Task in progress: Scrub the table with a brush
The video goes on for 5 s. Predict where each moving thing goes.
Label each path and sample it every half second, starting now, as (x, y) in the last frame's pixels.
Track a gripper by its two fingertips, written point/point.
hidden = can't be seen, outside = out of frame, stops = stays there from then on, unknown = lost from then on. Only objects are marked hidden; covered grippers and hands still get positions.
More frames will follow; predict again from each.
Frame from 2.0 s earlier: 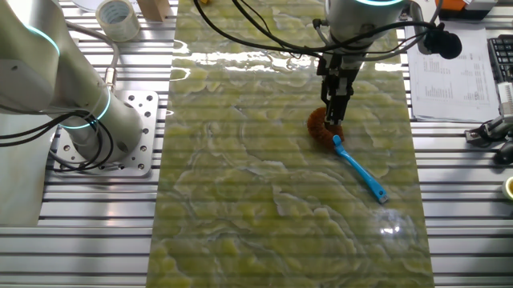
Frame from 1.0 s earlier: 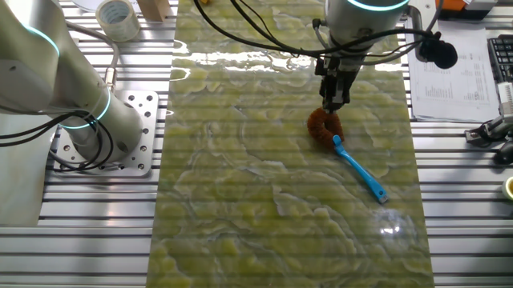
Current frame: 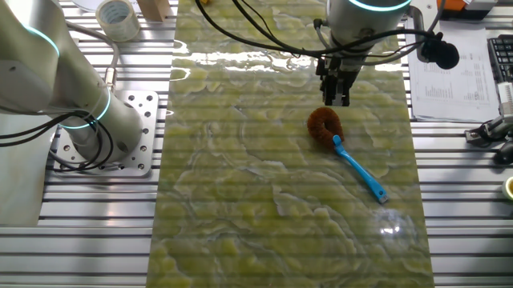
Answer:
gripper: (324, 102)/(324, 102) (324, 102)/(324, 102) (325, 104)/(325, 104) (327, 112)/(327, 112) (337, 129)/(337, 129) (348, 143)/(348, 143) (355, 150)/(355, 150) (352, 161)/(352, 161) stops

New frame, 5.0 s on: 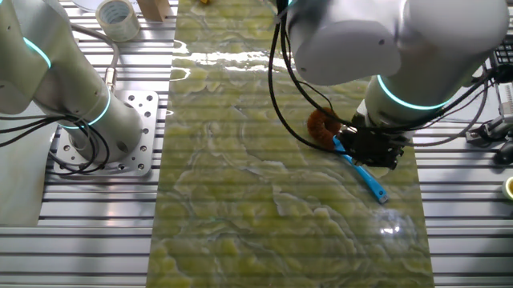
gripper: (354, 164)/(354, 164) (353, 164)/(353, 164) (353, 165)/(353, 165) (354, 165)/(354, 165) (353, 164)/(353, 164) (353, 164)/(353, 164) (353, 160)/(353, 160) (352, 160)/(352, 160) (353, 166)/(353, 166) (353, 176)/(360, 172) (361, 179)/(368, 175)

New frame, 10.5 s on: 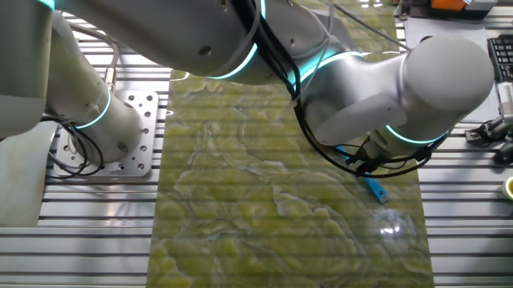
blue-handled scrub brush: (344, 152) (344, 152) (344, 152) (344, 152) (344, 152) (345, 152) (346, 152) (351, 150) (351, 139) (346, 127) (340, 109)
gripper: (357, 169)/(364, 164) (357, 169)/(363, 165) (357, 169)/(364, 165) (354, 171)/(361, 166) (354, 172)/(360, 168) (353, 174)/(359, 169) (353, 173)/(359, 169) (355, 171)/(360, 168) (356, 163)/(361, 161) (347, 148)/(353, 147) (341, 129)/(346, 128)

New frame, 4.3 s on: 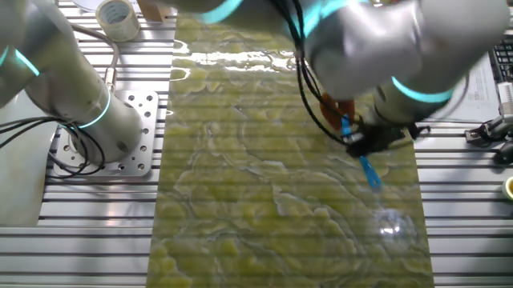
blue-handled scrub brush: (349, 134) (342, 116) (337, 102) (334, 102) (324, 93) (313, 84) (312, 82) (311, 82) (302, 79) (295, 78) (294, 81)
gripper: (354, 158)/(359, 156) (344, 139)/(350, 139) (340, 126)/(346, 125) (340, 126)/(345, 125) (338, 124)/(343, 122) (321, 106)/(326, 105) (317, 104)/(322, 103) (317, 104)/(322, 103) (308, 103)/(313, 102) (299, 98)/(304, 97) (298, 100)/(303, 99)

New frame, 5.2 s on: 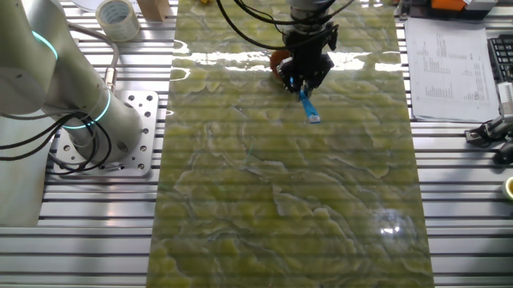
blue-handled scrub brush: (293, 82) (291, 86) (289, 84) (286, 82) (285, 81) stops
gripper: (297, 102)/(303, 101) (294, 106)/(299, 104) (287, 107)/(292, 106) (286, 106)/(291, 105) (289, 101)/(294, 101) (292, 100)/(297, 99) (287, 100)/(292, 100) (281, 102)/(286, 102) stops

